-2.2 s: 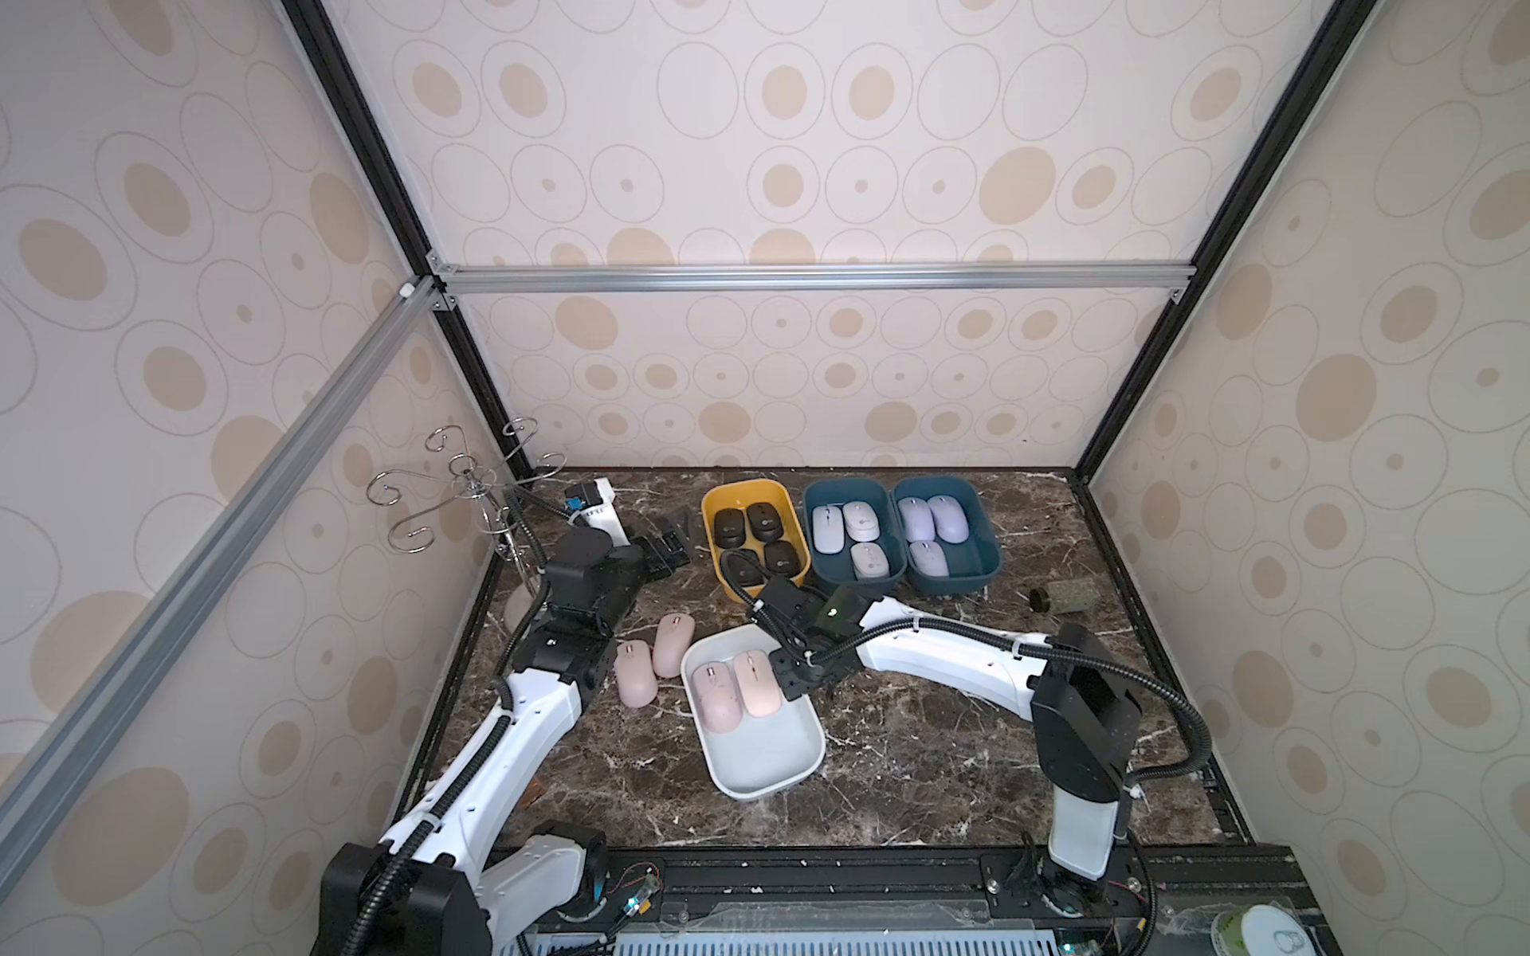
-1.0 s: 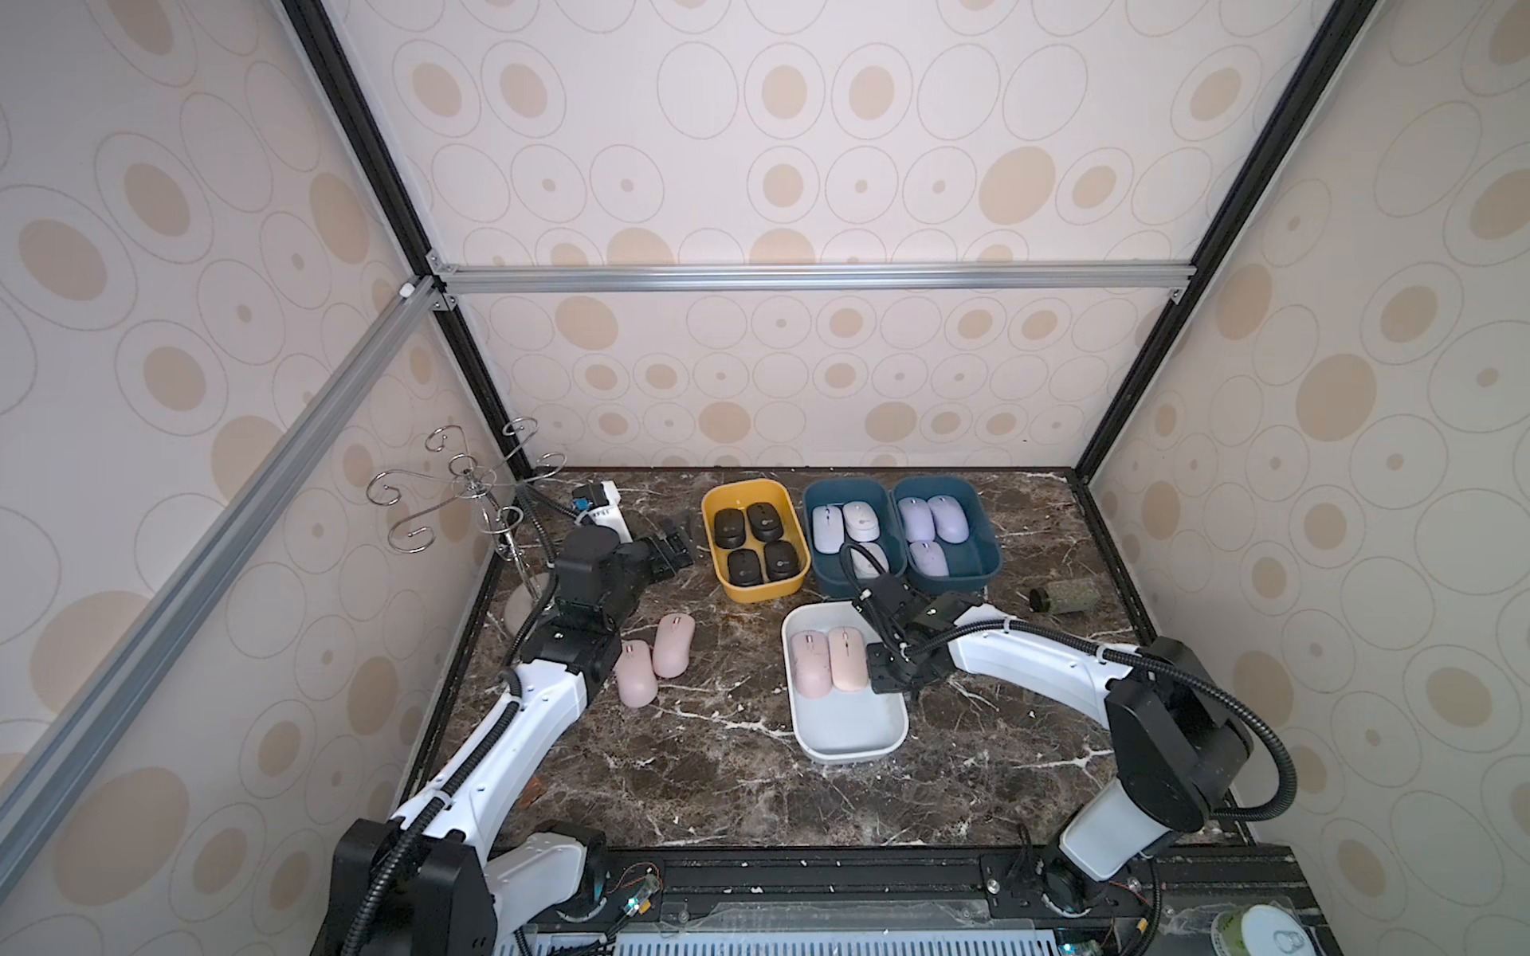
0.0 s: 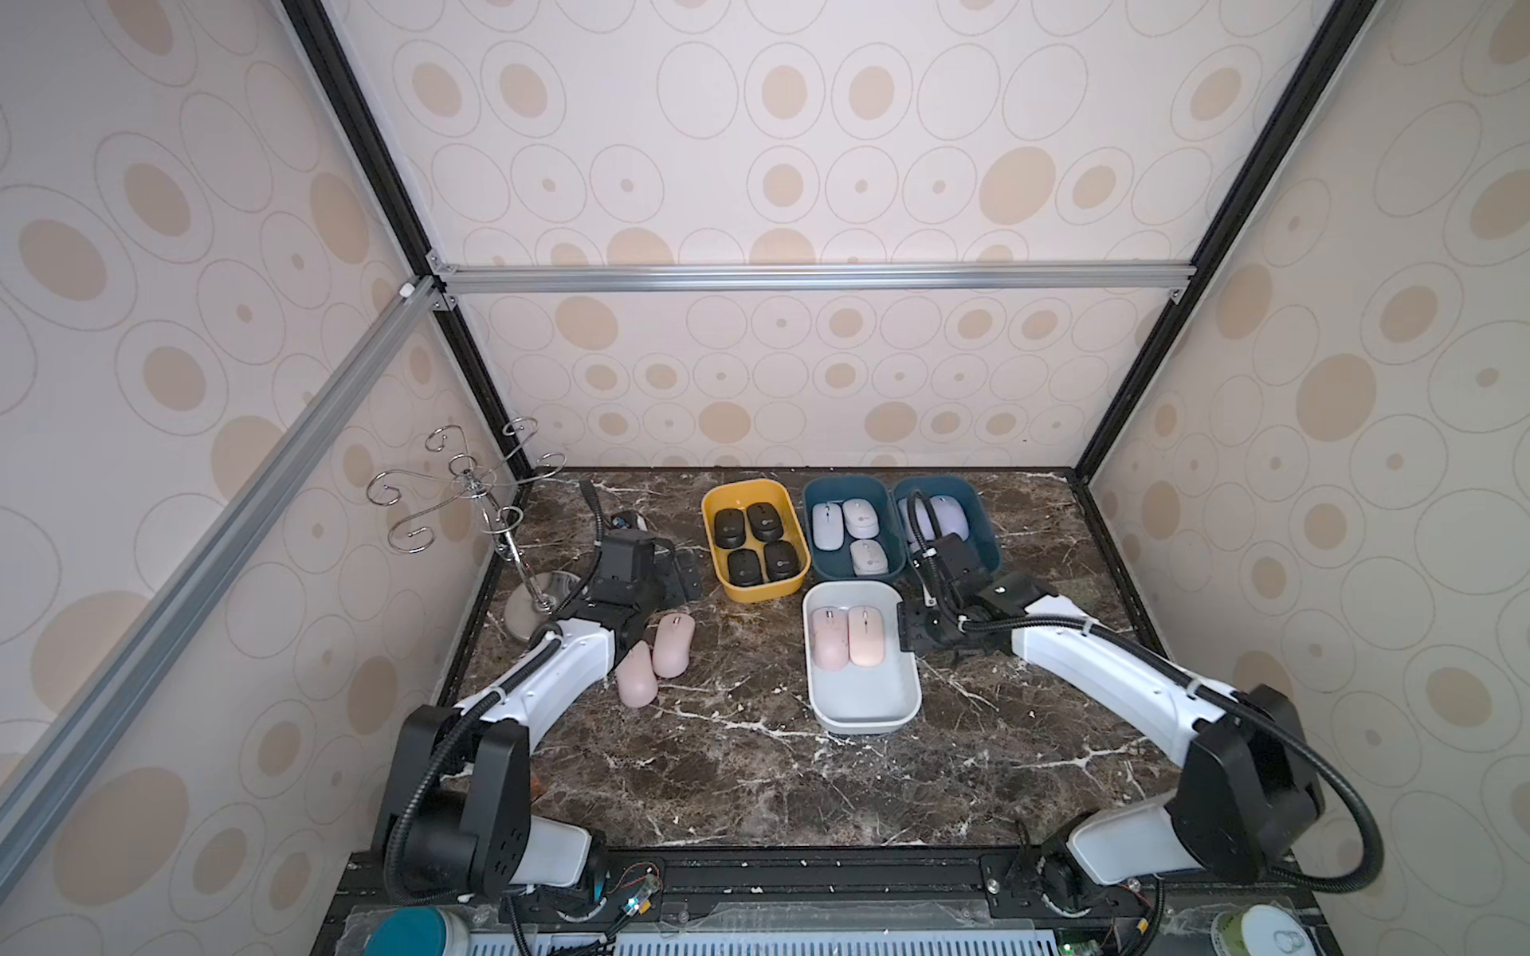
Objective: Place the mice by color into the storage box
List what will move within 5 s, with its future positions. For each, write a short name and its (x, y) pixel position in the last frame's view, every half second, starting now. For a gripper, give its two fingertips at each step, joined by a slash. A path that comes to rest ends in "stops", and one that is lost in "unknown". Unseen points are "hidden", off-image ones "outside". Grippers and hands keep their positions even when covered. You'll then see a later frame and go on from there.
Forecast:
pink mouse: (672, 643) (672, 643) (703, 629) (785, 646) (866, 676) (883, 686) stops
left gripper: (657, 588)/(686, 595) (653, 638)/(700, 645) (683, 631)/(724, 638) (765, 650)/(804, 657) (845, 680)/(886, 684) (861, 693)/(905, 694) (862, 694)/(907, 696) (863, 695)/(910, 698) (793, 691)/(840, 691) (705, 686)/(751, 683) (617, 681)/(662, 674)
right gripper: (904, 648)/(906, 612) (911, 643)/(913, 607) (916, 645)/(918, 607) (929, 643)/(930, 606) (940, 641)/(940, 604) (940, 640)/(940, 602) (941, 639)/(941, 602) (942, 638)/(942, 602) (938, 639)/(938, 602) stops

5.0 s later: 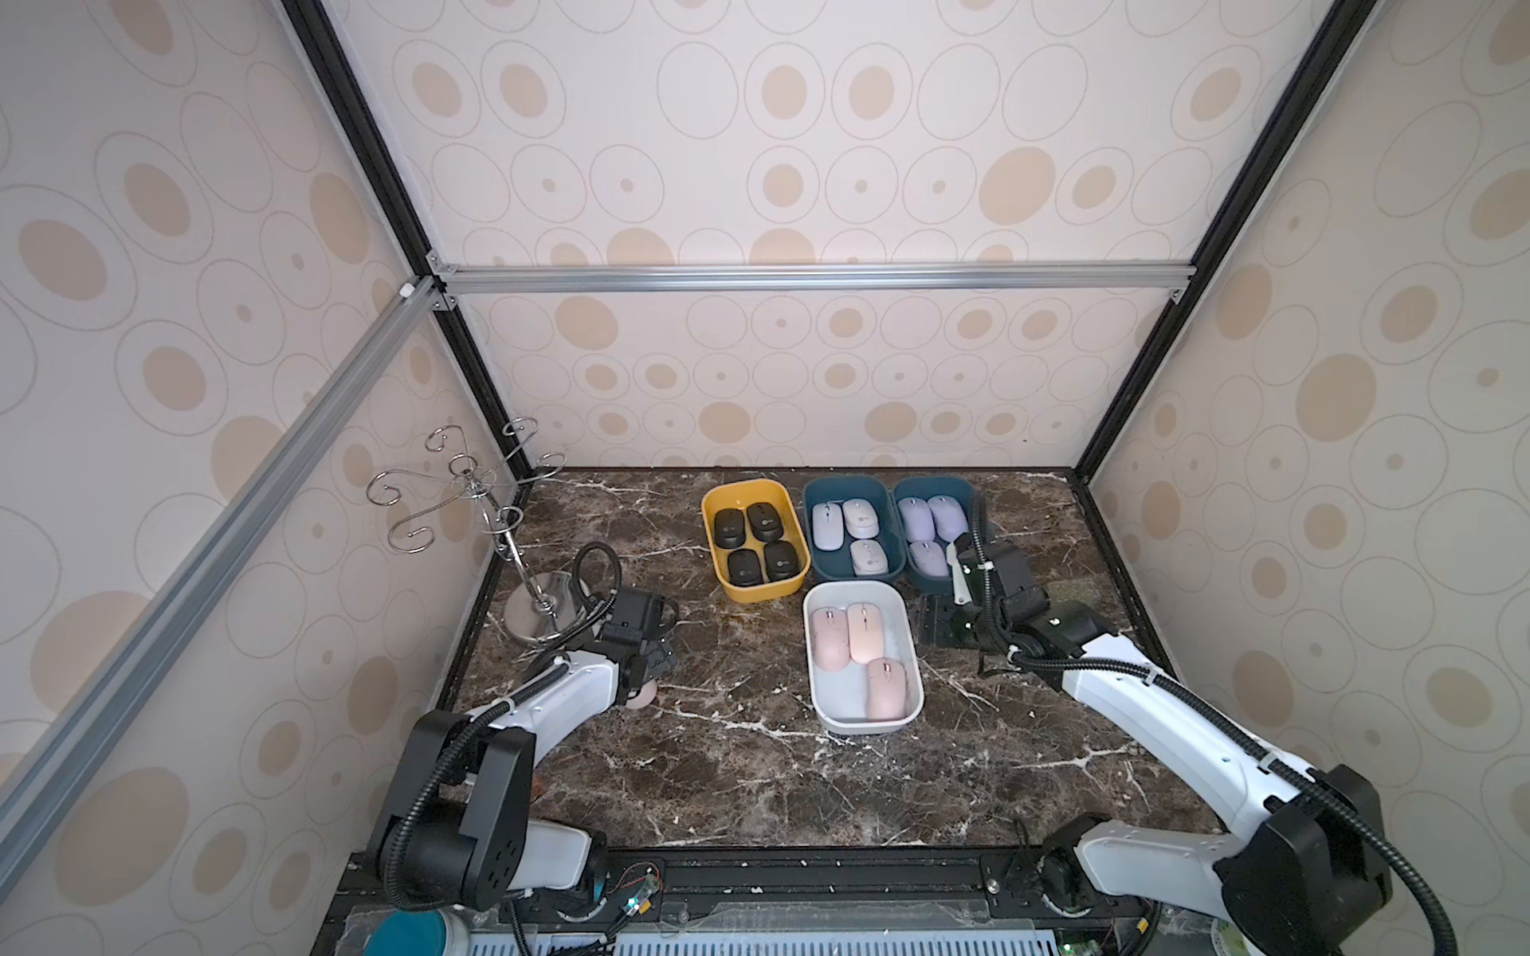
pink mouse: (634, 674) (644, 669) (655, 664) hidden hidden hidden (844, 691) stops
left gripper: (617, 681)/(662, 674) (626, 679)/(669, 672) (636, 676)/(677, 669) (774, 652)/(810, 657) (827, 695)/(868, 698) (828, 695)/(873, 698) (829, 695)/(879, 698) (801, 676)/(843, 683) (765, 651)/(797, 663) (729, 626)/(750, 644) (716, 608)/(734, 636)

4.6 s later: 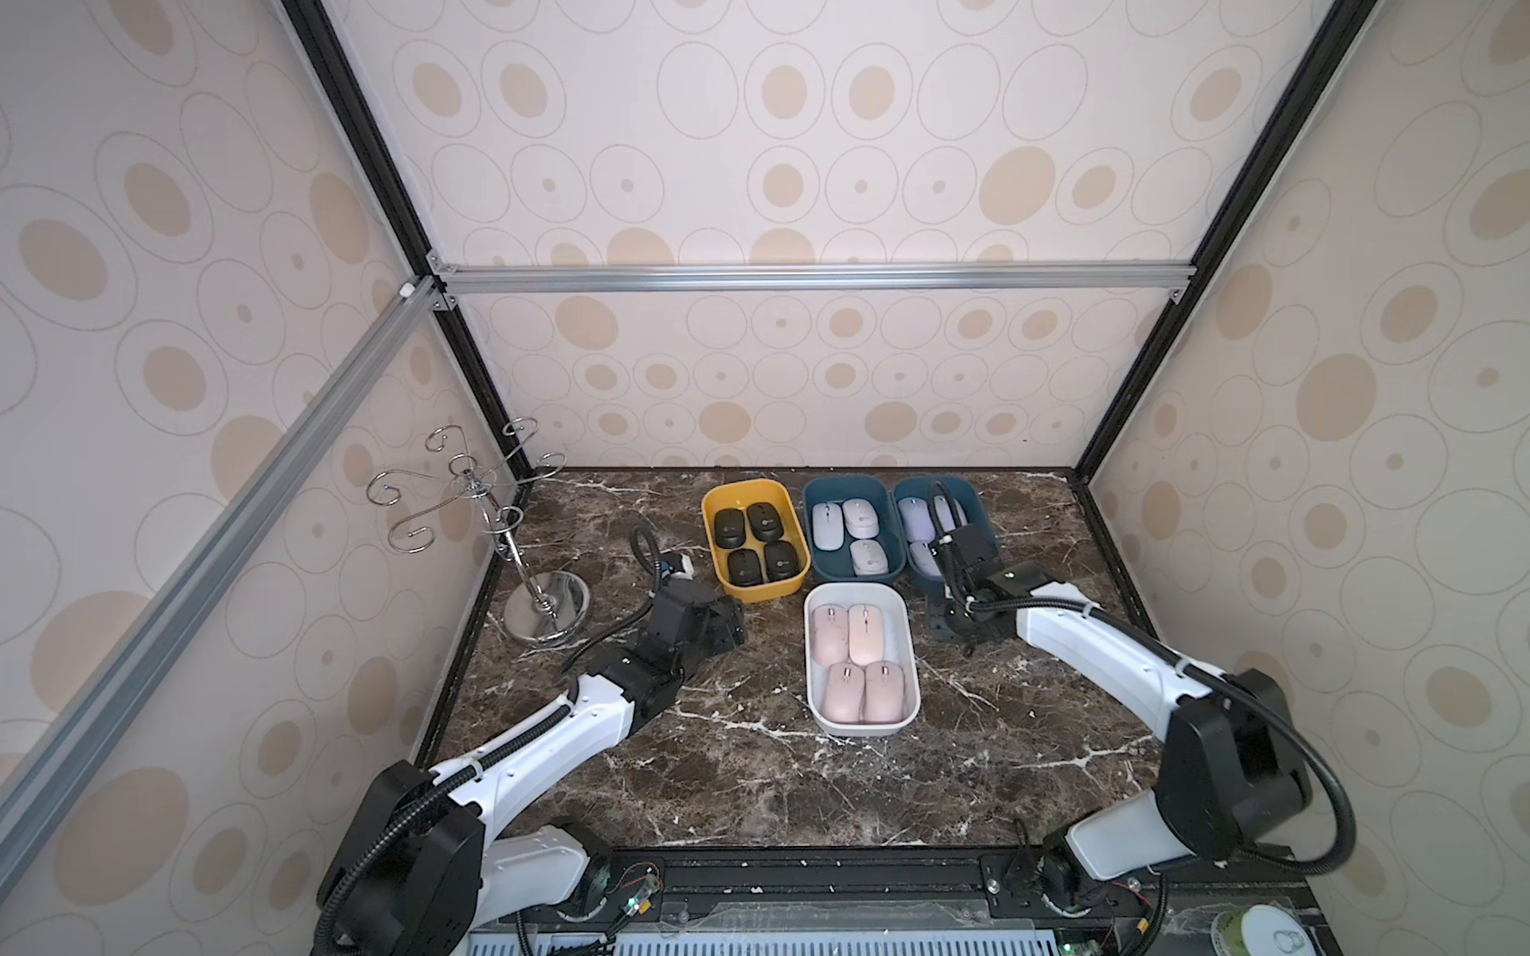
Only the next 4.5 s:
left gripper: (722, 621)/(741, 641) (715, 604)/(733, 635) (708, 602)/(724, 636) (679, 586)/(696, 614) (557, 650)/(662, 643) (543, 631)/(648, 626) (549, 622)/(650, 619) stops
right gripper: (937, 638)/(932, 609) (913, 650)/(908, 621) (899, 657)/(894, 629) (920, 600)/(918, 562) (940, 633)/(937, 605) (961, 636)/(959, 607) (966, 637)/(964, 609) stops

